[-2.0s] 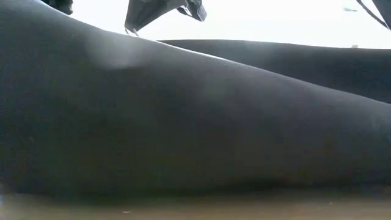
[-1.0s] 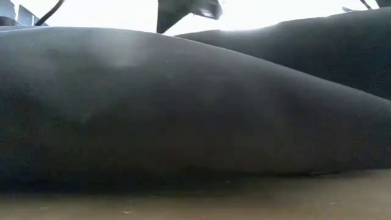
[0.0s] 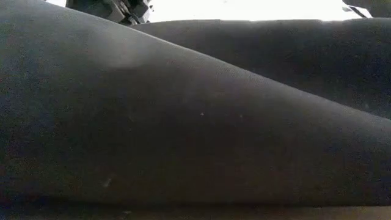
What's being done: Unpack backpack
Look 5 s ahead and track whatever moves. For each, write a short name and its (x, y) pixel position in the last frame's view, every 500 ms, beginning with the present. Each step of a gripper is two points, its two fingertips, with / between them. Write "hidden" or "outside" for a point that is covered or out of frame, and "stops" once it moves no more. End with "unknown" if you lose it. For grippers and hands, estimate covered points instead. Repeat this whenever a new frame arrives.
black backpack: (197, 111) (194, 110) (191, 109) (188, 108) (183, 106) (177, 101) (177, 90) (177, 96) (178, 100) (180, 98) (159, 85)
robot's left gripper: (7, 98)/(7, 98) (6, 108)/(6, 108) outside outside outside outside outside outside outside (10, 139)/(10, 139) (127, 85)/(127, 85)
robot's right gripper: (66, 48)/(83, 56) (92, 59)/(93, 59) (96, 44)/(96, 44) (68, 18)/(71, 20) (139, 69)/(139, 69) (235, 83)/(235, 83) (357, 59)/(357, 59) outside (309, 102)/(314, 99) (305, 130)/(299, 126) (241, 98)/(241, 113)

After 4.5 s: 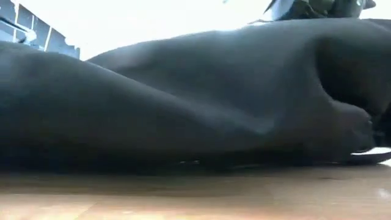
black backpack: (180, 98) (159, 85) (153, 90) (164, 104) (178, 112) (188, 118) (193, 120) (199, 123) stops
robot's left gripper: (10, 139)/(10, 139) (127, 85)/(127, 85) (110, 56)/(110, 56) (105, 67)/(105, 67) (102, 85)/(102, 85) (113, 99)/(113, 99) (135, 101)/(135, 101) (115, 66)/(118, 65) (84, 18)/(85, 16) (45, 17)/(45, 17) (38, 18)/(38, 17)
robot's right gripper: (305, 130)/(299, 126) (241, 98)/(241, 113) (206, 50)/(205, 62) (237, 78)/(241, 77) (267, 130)/(264, 131) (260, 135)/(267, 133) (263, 121)/(271, 120) (282, 47)/(285, 52) (363, 26)/(366, 36) (383, 29)/(384, 41) (323, 66)/(325, 74)

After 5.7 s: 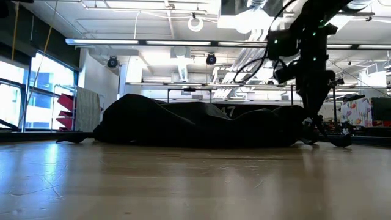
black backpack: (202, 123) (210, 102) (218, 81) (210, 63) (198, 46) (190, 76) (170, 67) (133, 37) (141, 87) (147, 107) (155, 102)
robot's left gripper: (35, 2)/(35, 2) outside (130, 9)/(130, 9) (187, 56)/(187, 56) (192, 37)/(192, 37) (151, 62)/(151, 62) (140, 28)/(140, 28) (129, 17)/(129, 17) (116, 41)/(116, 41) (82, 107)/(82, 107) (81, 72)/(81, 72)
robot's right gripper: (311, 117)/(307, 117) (302, 140)/(301, 139) (293, 44)/(294, 45) outside outside outside outside outside (193, 72)/(195, 73) (200, 99)/(203, 100) (215, 92)/(222, 94)

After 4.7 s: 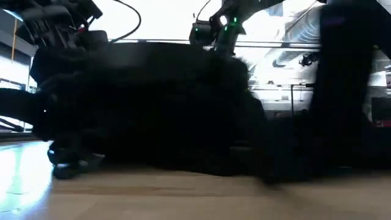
black backpack: (150, 107) (159, 99) (167, 92) (169, 94) (166, 103) stops
robot's left gripper: (90, 97)/(90, 97) (88, 66)/(88, 66) (124, 49)/(124, 49) (101, 108)/(101, 108) (115, 121)/(115, 121) outside outside outside (102, 32)/(102, 32) (104, 56)/(104, 56) (105, 58)/(105, 58)
robot's right gripper: (205, 98)/(208, 100) (194, 77)/(206, 83) (180, 48)/(192, 64) (179, 112)/(191, 118) (177, 16)/(186, 27) outside outside (313, 7)/(308, 25) (298, 36)/(293, 52) (294, 73)/(294, 86) (298, 84)/(299, 97)

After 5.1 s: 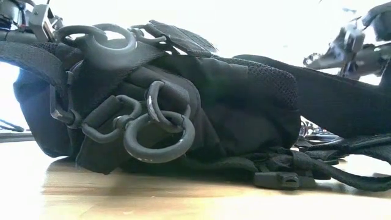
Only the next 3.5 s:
robot's left gripper: (104, 56)/(104, 56) (103, 51)/(103, 51) (106, 56)/(106, 56) (106, 55)/(106, 55) (103, 47)/(103, 47) (96, 54)/(96, 54) (92, 48)/(92, 48) (88, 45)/(88, 45)
robot's right gripper: (300, 74)/(299, 87) (301, 50)/(298, 66) stops

